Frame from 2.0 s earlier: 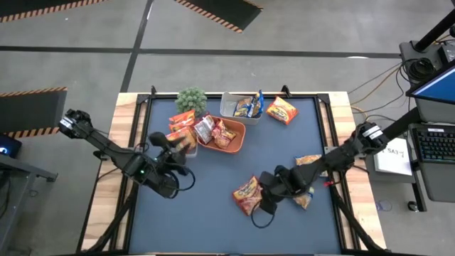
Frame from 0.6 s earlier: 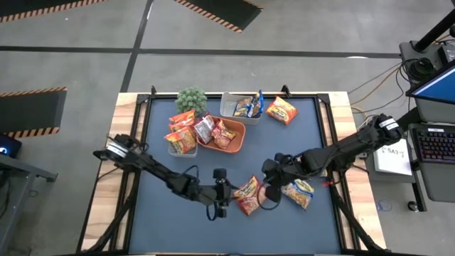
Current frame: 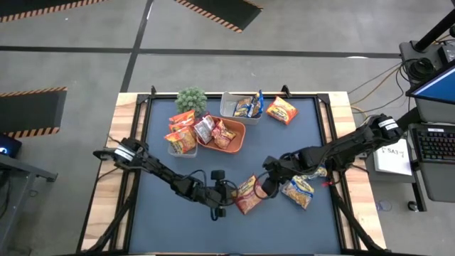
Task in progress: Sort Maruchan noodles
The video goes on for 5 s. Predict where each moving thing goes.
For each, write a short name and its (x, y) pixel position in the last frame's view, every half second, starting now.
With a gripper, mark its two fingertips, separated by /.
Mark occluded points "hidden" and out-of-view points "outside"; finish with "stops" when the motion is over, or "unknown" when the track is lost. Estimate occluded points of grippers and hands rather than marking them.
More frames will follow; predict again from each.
dark red noodle packet: (250, 195) (250, 195) (245, 197) (243, 198) (243, 197) (240, 191) (238, 178) (235, 156) (229, 136) stops
robot's left gripper: (235, 190)/(235, 196) (234, 190)/(234, 196) (234, 189)/(234, 195) (233, 190)/(234, 196) (233, 189)/(234, 195) (228, 181)/(229, 187) (226, 169)/(226, 176) (207, 145)/(210, 152) (197, 138)/(199, 145) stops
robot's right gripper: (264, 187)/(268, 182) (258, 189)/(264, 181) (248, 200)/(252, 192) (244, 200)/(246, 195) (244, 196)/(245, 193) (243, 190)/(243, 189) (242, 179)/(242, 178) (241, 154)/(242, 153) (237, 131)/(239, 129) stops

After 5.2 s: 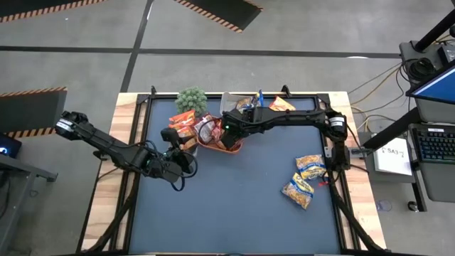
orange noodle packet: (282, 110) (282, 110) (282, 110) (282, 110) (282, 110) (281, 110) (280, 110) (280, 109) (277, 112) (265, 136) (254, 158)
robot's right gripper: (234, 133)/(237, 130) (227, 130)/(234, 125) (231, 128)/(231, 127) (234, 130)/(235, 130) (243, 127)/(243, 127) (245, 139)/(245, 139) (265, 129)/(265, 129) (284, 111)/(284, 111) (281, 113)/(281, 113) (276, 129)/(276, 129) (256, 166)/(256, 166)

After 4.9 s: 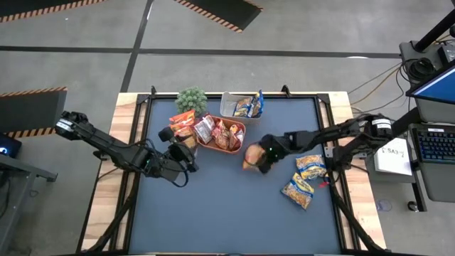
orange noodle packet: (255, 157) (251, 164) (248, 171) (246, 176) (246, 176) (246, 176) (245, 177) (244, 178) (243, 178) (237, 177) (231, 175)
robot's left gripper: (194, 134)/(199, 140) (214, 163)/(215, 171) (230, 181)/(230, 187) (237, 176)/(238, 180) (236, 177)/(236, 180) (234, 177)/(235, 180) (234, 177)/(234, 180) (234, 178)/(235, 180) (234, 178)/(235, 180) (230, 172)/(230, 174) (214, 151)/(215, 154)
robot's right gripper: (260, 161)/(260, 161) (255, 184)/(255, 184) (260, 187)/(260, 187) (266, 183)/(266, 181) (260, 171)/(265, 163) (253, 169)/(259, 160) (248, 175)/(253, 168) (244, 176)/(248, 171) (245, 175)/(247, 172) (244, 175)/(245, 171) (235, 171)/(236, 167)

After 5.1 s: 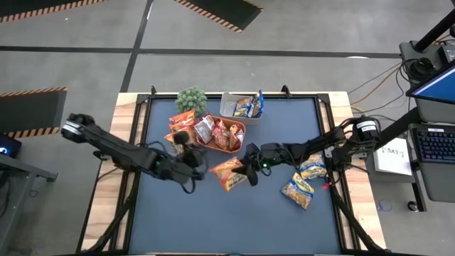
orange noodle packet: (230, 174) (212, 158) (198, 147) (215, 169) (215, 169) (215, 168) (216, 168) (218, 171) (221, 178) (225, 182) (226, 183)
robot's left gripper: (208, 146)/(209, 148) (174, 117)/(176, 119) (162, 112)/(164, 113) (165, 114)/(168, 116) (177, 122)/(179, 124) (204, 160)/(204, 162) (211, 166)/(212, 168) (215, 172)/(216, 174) (215, 176)/(215, 177) (211, 174)/(212, 175) (217, 179)/(217, 181)
robot's right gripper: (232, 170)/(232, 165) (216, 154)/(217, 148) (193, 143)/(194, 137) (199, 144)/(199, 138) (215, 160)/(216, 153) (230, 176)/(230, 170) (233, 179)/(234, 173) (234, 178)/(234, 172) (234, 180)/(234, 173) (234, 180)/(234, 173) (234, 186)/(234, 178)

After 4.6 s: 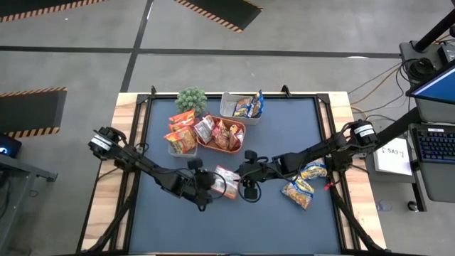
orange noodle packet: (225, 182) (226, 183) (226, 183) (227, 183) (226, 182) (223, 181) (221, 181) (218, 182) (215, 183) (204, 171) (193, 159)
robot's left gripper: (214, 176)/(214, 177) (217, 179)/(217, 181) (214, 176)/(214, 178) (216, 178)/(217, 179) (214, 177)/(215, 179) (213, 177)/(213, 179) (212, 177)/(212, 178) (211, 176)/(212, 178) (204, 171)/(204, 173) (192, 149)/(193, 151) (169, 123)/(170, 124)
robot's right gripper: (234, 180)/(234, 174) (235, 187)/(235, 179) (245, 191)/(241, 179) (244, 188)/(241, 178) (243, 190)/(239, 180) (233, 185)/(231, 176) (226, 183)/(223, 176) (225, 183)/(223, 179) (221, 184)/(220, 181) (215, 177)/(215, 175) (203, 160)/(203, 157)

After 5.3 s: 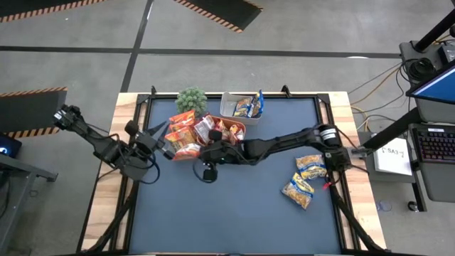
robot's left gripper: (167, 122)/(169, 123) (165, 121)/(167, 122) (165, 121)/(167, 122) (165, 121)/(167, 122) (166, 121)/(167, 122) (166, 121)/(167, 122) (166, 121)/(167, 122) (166, 121)/(167, 122) (166, 121)/(167, 122) (171, 124)/(173, 126) (179, 129)/(181, 131)
robot's right gripper: (197, 154)/(197, 151) (194, 148)/(195, 146) (192, 147)/(193, 143) (182, 144)/(183, 139) (176, 145)/(176, 143) (175, 151)/(175, 150) (174, 149)/(174, 148) (173, 148)/(175, 141) (190, 158)/(190, 151) (202, 183)/(201, 176) (227, 176)/(227, 171)

